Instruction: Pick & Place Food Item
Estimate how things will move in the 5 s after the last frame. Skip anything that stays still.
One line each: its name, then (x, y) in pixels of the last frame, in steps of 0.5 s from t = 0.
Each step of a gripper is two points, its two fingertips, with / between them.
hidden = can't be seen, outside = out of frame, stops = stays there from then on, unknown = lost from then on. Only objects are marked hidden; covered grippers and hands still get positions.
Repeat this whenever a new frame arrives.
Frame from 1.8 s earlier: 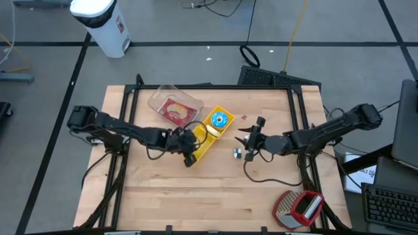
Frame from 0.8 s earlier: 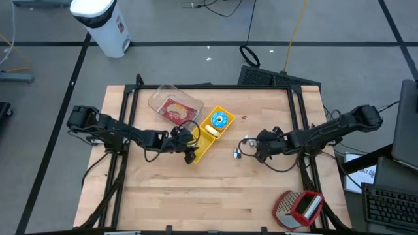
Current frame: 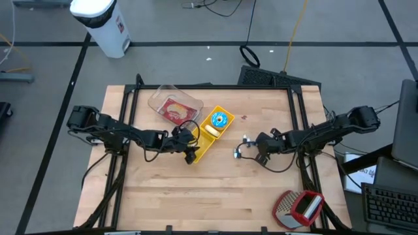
small dark bottle with blue cap: (247, 143) (239, 139) (232, 135) (224, 136) (224, 135) (220, 139) (217, 139) (216, 137) (212, 134) (203, 137) (196, 141)
robot's left gripper: (195, 139)/(200, 147) (205, 136)/(209, 143) (209, 131)/(213, 137) (219, 135)/(223, 141) (220, 133)/(224, 140) (221, 132)/(224, 138) (221, 134)/(224, 140) (222, 135)/(223, 137) (215, 132)/(216, 134) (194, 135)/(195, 137) (195, 139)/(197, 142)
robot's right gripper: (259, 145)/(260, 144) (252, 135)/(253, 134) (234, 135)/(234, 134) (225, 136)/(226, 135) (227, 136)/(227, 135) (226, 142)/(226, 141) (221, 139)/(221, 138) (221, 139)/(221, 138) (223, 139)/(225, 134) (227, 138)/(230, 132) (227, 137)/(229, 131)

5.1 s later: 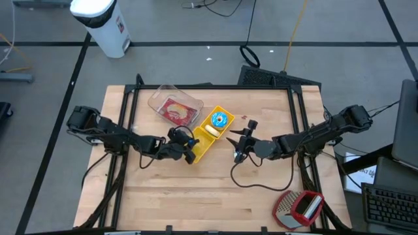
small dark bottle with blue cap: (196, 142) (191, 149) hidden hidden hidden hidden hidden hidden hidden hidden (191, 151)
small dark bottle with white tip: hidden hidden (248, 139) (248, 139) (248, 139) (249, 138) (248, 138) (246, 138) (240, 135) (230, 138) (219, 143)
robot's left gripper: (195, 139)/(197, 142) (193, 137)/(199, 145) (193, 136)/(200, 145) (193, 134)/(200, 142) (194, 135)/(200, 143) (194, 135)/(200, 143) (194, 135)/(200, 143) (194, 135)/(200, 143) (199, 136)/(205, 144) (207, 138)/(211, 145) (215, 141)/(219, 148)
robot's right gripper: (227, 137)/(230, 131) (234, 140)/(237, 133) (249, 148)/(251, 141) (246, 149)/(250, 141) (245, 145)/(250, 138) (246, 142)/(251, 136) (248, 141)/(251, 137) (249, 140)/(250, 138) (242, 135)/(243, 134) (231, 140)/(231, 138) (219, 147)/(219, 144)

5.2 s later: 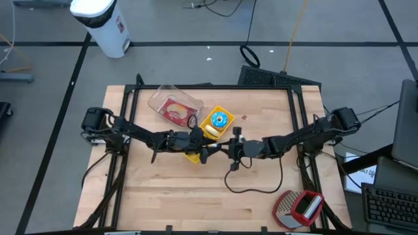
small dark bottle with white tip: (215, 145) (214, 145) (213, 145) (204, 145) (196, 145) (194, 145) (193, 149) hidden hidden hidden hidden
small dark bottle with pale cap: hidden hidden hidden hidden hidden hidden (247, 142) (246, 140) (245, 139) (242, 139) (235, 139)
robot's left gripper: (217, 142)/(220, 148) (218, 144)/(220, 147) (219, 143)/(220, 145) (205, 142)/(206, 144) (196, 142)/(198, 144) (195, 140)/(199, 144) (195, 137)/(202, 146) (195, 136)/(202, 145) (195, 136)/(202, 145) (195, 136)/(202, 145) (200, 140)/(207, 148)
robot's right gripper: (218, 147)/(218, 144) (217, 147)/(217, 145) (217, 148)/(218, 143) (220, 151)/(221, 144) (221, 150)/(222, 143) (226, 145)/(228, 137) (240, 143)/(243, 136) (241, 144)/(244, 138) (242, 142)/(245, 137) (240, 142)/(243, 138) (236, 140)/(237, 138)

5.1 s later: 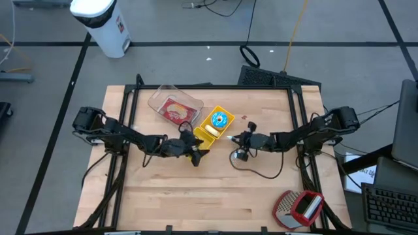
small dark bottle with pale cap: (233, 139) (225, 141) (216, 144) (214, 145) (212, 146) (207, 147) (197, 146) stops
robot's left gripper: (204, 141)/(209, 150) (208, 140)/(213, 147) (215, 139)/(219, 146) (218, 142)/(221, 147) (219, 142)/(220, 144) (210, 146)/(211, 148) (198, 144)/(200, 146) (194, 139)/(200, 146) stops
robot's right gripper: (233, 140)/(233, 137) (218, 145)/(218, 143) (217, 145)/(218, 142) (218, 145)/(218, 143) (218, 148)/(218, 143) (225, 148)/(227, 139) (232, 151)/(234, 143) (239, 158)/(242, 148) (239, 157)/(242, 148) (243, 152)/(246, 145) (240, 154)/(243, 147)

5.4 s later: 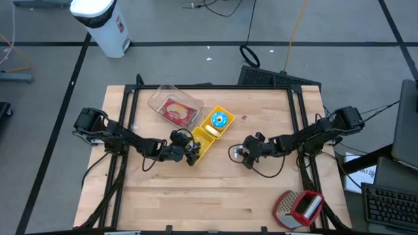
small bottle with white cap: (239, 153) (239, 152) (239, 152) (239, 149) (240, 145) (240, 143) (239, 144) (236, 142) (234, 141) (229, 139) (226, 139)
robot's left gripper: (194, 139)/(201, 147) (194, 139)/(201, 147) (194, 139)/(201, 147) (195, 139)/(201, 147) (196, 139)/(202, 147) (196, 139)/(202, 147) (196, 138)/(202, 147) (196, 138)/(202, 146) (204, 140)/(210, 146) (218, 136)/(223, 143) (222, 134)/(226, 141)
robot's right gripper: (239, 154)/(243, 147) (239, 150)/(243, 145) (242, 149)/(243, 142) (240, 146)/(243, 139) (240, 147)/(244, 141) (241, 148)/(243, 141) (238, 148)/(239, 141) (238, 147)/(239, 143) (235, 138)/(235, 135) (227, 139)/(227, 136) (224, 139)/(225, 137)

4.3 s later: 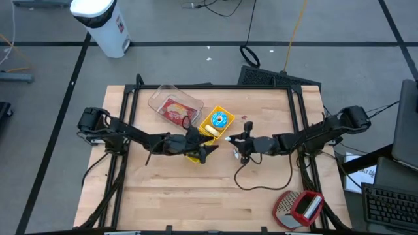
small bottle with white cap: (231, 140) (227, 139) (225, 139) (224, 140) (219, 141) (203, 142) (196, 143) (194, 144) stops
robot's left gripper: (213, 138)/(218, 145) (221, 135)/(225, 143) (225, 134)/(229, 142) (229, 137)/(233, 143) (228, 138)/(229, 140) (208, 139)/(210, 141) (198, 142)/(200, 144) (197, 140)/(200, 144) (196, 138)/(202, 146) stops
robot's right gripper: (229, 140)/(229, 137) (226, 139)/(226, 136) (224, 140)/(224, 137) (224, 141)/(225, 138) (224, 144)/(225, 138) (231, 138)/(233, 132) (231, 137)/(233, 131) (231, 138)/(233, 132) (229, 152)/(231, 145) (232, 157)/(235, 149) (233, 159)/(236, 152)

